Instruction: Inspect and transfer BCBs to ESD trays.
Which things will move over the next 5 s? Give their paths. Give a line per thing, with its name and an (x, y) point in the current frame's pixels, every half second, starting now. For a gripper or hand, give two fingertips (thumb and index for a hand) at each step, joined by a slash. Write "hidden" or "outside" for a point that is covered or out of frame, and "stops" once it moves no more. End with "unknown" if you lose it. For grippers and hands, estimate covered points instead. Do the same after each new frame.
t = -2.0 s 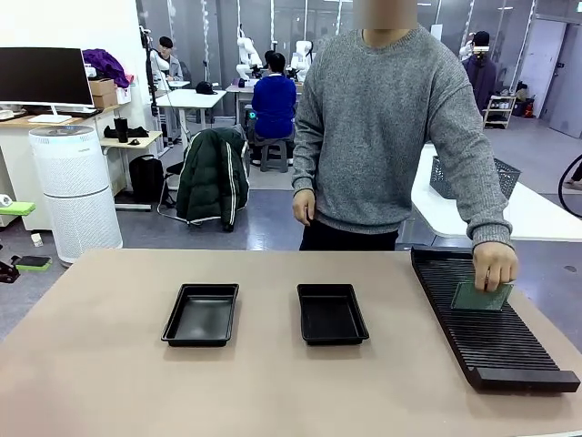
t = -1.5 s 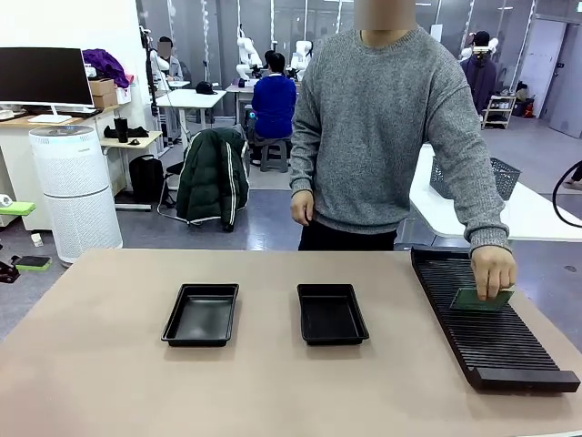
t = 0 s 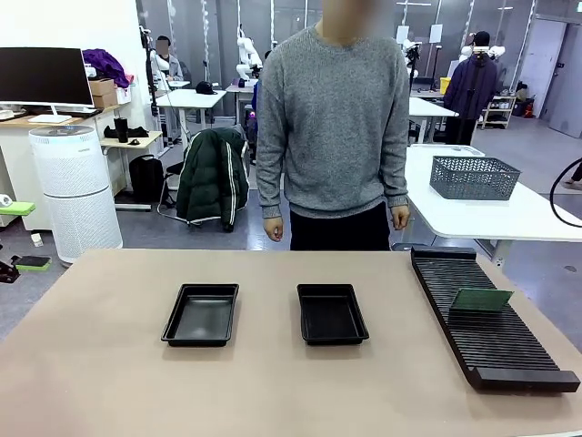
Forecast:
green circuit board: hidden (570, 264) (556, 222) (542, 205) (537, 202) (523, 198) (489, 196) (429, 198) (364, 202) (300, 220) (255, 231)
hand on the left: (281, 237)/(278, 241) (295, 243)/(292, 249) (337, 231)/(334, 237) (411, 176)/(412, 183) (449, 145)/(448, 153) (469, 139)/(467, 148) (478, 149)/(476, 159) (475, 163)/(477, 172) outside outside (499, 150)/(495, 160)
hand on the right: (396, 224)/(398, 229) (393, 212)/(395, 218) (389, 200)/(388, 207) outside outside outside outside outside outside outside outside
robot's right gripper: outside outside (572, 208)/(572, 208) (550, 192)/(550, 192) (544, 188)/(544, 188) (543, 188)/(542, 187) (497, 185)/(496, 185) (431, 188)/(430, 187) (372, 193)/(371, 193) (308, 210)/(307, 209) (263, 223)/(263, 222)

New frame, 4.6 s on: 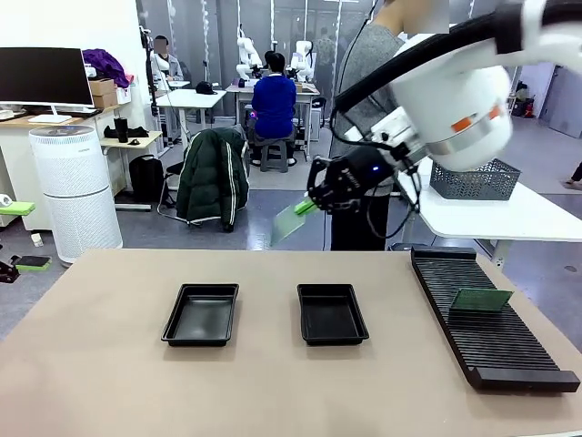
green circuit board: (287, 224) (247, 233) (219, 252) (203, 272) (200, 284) (197, 295) (195, 307) (190, 310) (189, 314) (195, 316) (204, 316)
hand on the left: outside (499, 150)/(495, 160) outside outside outside outside outside (456, 106)/(465, 111) (457, 106)/(466, 108) (454, 107)/(464, 108) (449, 108)/(458, 111)
robot's right gripper: (297, 213)/(297, 213) (255, 225)/(255, 225) (228, 242)/(227, 241) (213, 263)/(212, 262) (204, 275)/(203, 275) (206, 287)/(206, 286) (204, 294)/(204, 294) (199, 298)/(198, 297) (197, 304)/(197, 304) (205, 310)/(190, 299) (221, 307)/(190, 287)

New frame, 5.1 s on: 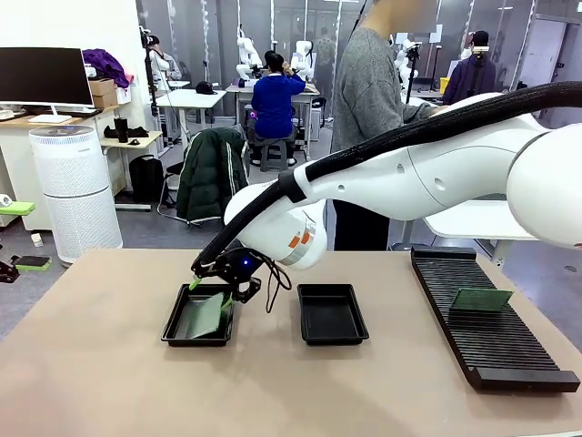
robot's left gripper: (32, 213)/(48, 262) (32, 213)/(48, 262) (32, 213)/(48, 262) (32, 213)/(48, 262) (32, 213)/(48, 262) (32, 213)/(48, 262) (32, 213)/(48, 262) (39, 214)/(53, 261) (104, 212)/(92, 250) (155, 239)/(121, 264) (172, 254)/(132, 269)
robot's right gripper: (223, 306)/(191, 286) (225, 299)/(190, 281) (229, 286)/(191, 269) (241, 270)/(201, 255) (241, 270)/(201, 255) (241, 271)/(201, 255) (241, 270)/(201, 255) (241, 269)/(202, 254) (256, 269)/(217, 248) (268, 277)/(231, 253) (269, 275)/(236, 249)

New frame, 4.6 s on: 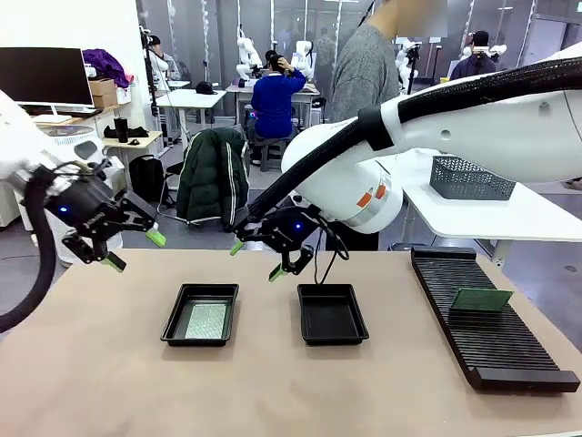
green circuit board: (206, 321) (206, 321) (206, 321) (206, 321) (206, 321) (206, 321) (206, 321) (205, 321) (205, 321) (193, 317) (179, 313)
black plastic tray: (202, 315) (202, 315) (202, 315) (202, 315) (202, 315) (202, 315) (202, 315) (201, 314) (200, 314) (188, 311) (173, 307)
hand on the left: outside outside outside (438, 157)/(437, 165) (461, 163)/(461, 170) (473, 172)/(474, 179) outside outside outside outside outside
robot's left gripper: (161, 244)/(125, 267) (174, 256)/(134, 268) (187, 274)/(147, 280) (189, 289)/(150, 291) (192, 307)/(152, 307) (193, 315)/(160, 315) (183, 318)/(166, 318) (175, 318)/(175, 318) (176, 318)/(174, 318) (176, 318)/(174, 318) (158, 307)/(157, 307)

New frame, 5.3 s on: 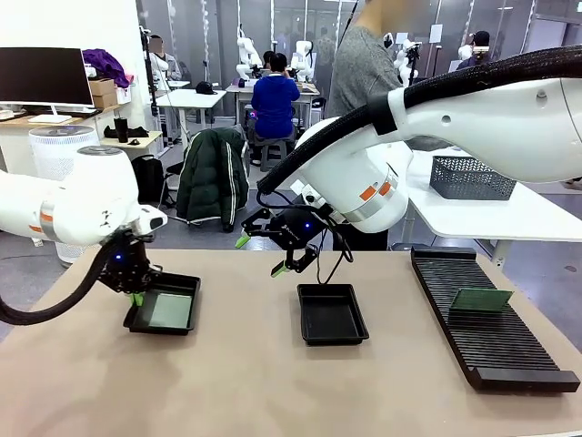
green circuit board: (171, 310) (139, 315) (107, 319) (103, 320) (99, 321) stops
black plastic tray: (165, 304) (131, 308) (98, 311) (93, 313) (88, 315) stops
hand on the left: outside outside (439, 155)/(437, 164) (447, 152)/(444, 160) (454, 149)/(450, 156) outside outside outside outside outside outside
robot's left gripper: (137, 304)/(136, 304) (99, 309)/(97, 309) (72, 311)/(70, 311) (60, 313)/(58, 313) (75, 313)/(41, 314) (76, 310)/(38, 312) (76, 296)/(31, 297) (72, 266)/(24, 266) (71, 257)/(22, 257) stops

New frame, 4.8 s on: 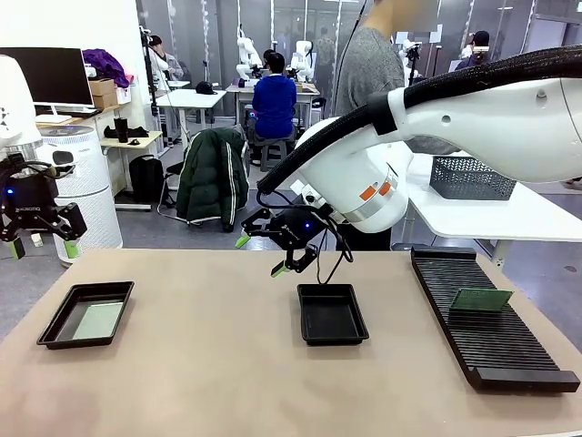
hand on the left: outside outside outside outside (465, 144)/(467, 151) (447, 132)/(451, 137) (433, 127)/(437, 134) (428, 133)/(432, 144) (424, 138)/(428, 152) (429, 139)/(433, 151) (437, 125)/(443, 133)
hand on the right: outside outside outside outside outside (428, 125)/(434, 122) (433, 132)/(438, 130) (440, 144)/(445, 142) (445, 153)/(450, 152) (440, 149)/(446, 150) (434, 136)/(441, 136)
robot's right gripper: (271, 273)/(239, 246) (271, 273)/(239, 246) (275, 270)/(243, 243) (345, 250)/(310, 227) (438, 226)/(399, 212) (506, 193)/(475, 194) (546, 165)/(539, 176) (558, 148)/(579, 164) (565, 145)/outside (565, 145)/outside (562, 148)/outside

